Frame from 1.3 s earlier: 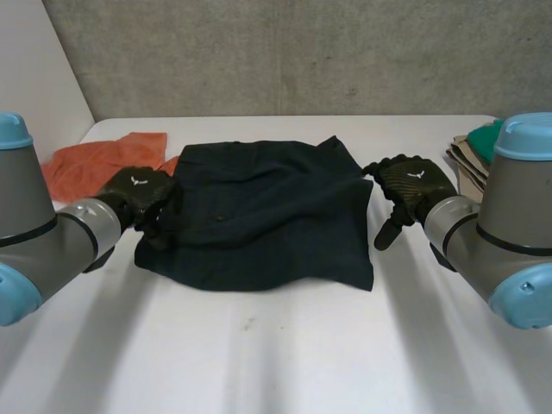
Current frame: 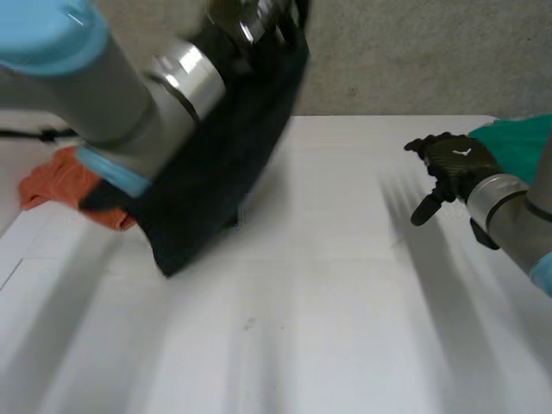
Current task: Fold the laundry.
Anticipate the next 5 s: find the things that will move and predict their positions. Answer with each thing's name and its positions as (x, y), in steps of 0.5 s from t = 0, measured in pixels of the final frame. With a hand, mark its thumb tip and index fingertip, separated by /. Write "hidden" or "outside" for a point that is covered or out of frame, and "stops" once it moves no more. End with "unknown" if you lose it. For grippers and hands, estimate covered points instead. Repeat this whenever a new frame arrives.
dark navy shorts: (217, 151) (242, 216) (252, 232) (246, 205) (264, 176) (279, 41) (290, 125) (296, 213) (292, 212) (293, 206) (287, 175)
left gloved robot hand: (278, 56)/(298, 22) (219, 237)/(240, 184) (176, 322)/(204, 262) (152, 225)/(172, 187) (145, 115)/(162, 92) outside outside (183, 245)/(210, 206) (186, 294)/(216, 241) (202, 268)/(225, 233) (178, 183)/(196, 159)
right gloved robot hand: (416, 222)/(405, 148) (406, 262)/(361, 199) (381, 269)/(339, 225) (382, 208)/(359, 184) (420, 118)/(402, 93) outside outside (416, 246)/(387, 188) (414, 288)/(376, 231) (402, 263)/(372, 224) (430, 185)/(407, 159)

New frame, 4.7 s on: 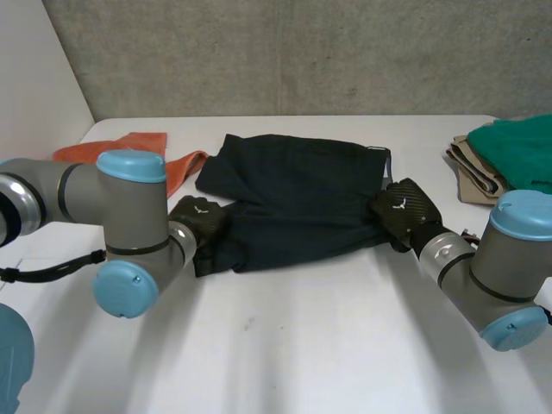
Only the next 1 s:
dark navy shorts: (293, 204) (283, 155) (298, 157)
left gloved robot hand: (210, 250)/(229, 226) (157, 138)/(175, 114) (164, 76)/(178, 57)
right gloved robot hand: (397, 247)/(373, 216) (452, 144)/(430, 121) (429, 115)/(411, 95)

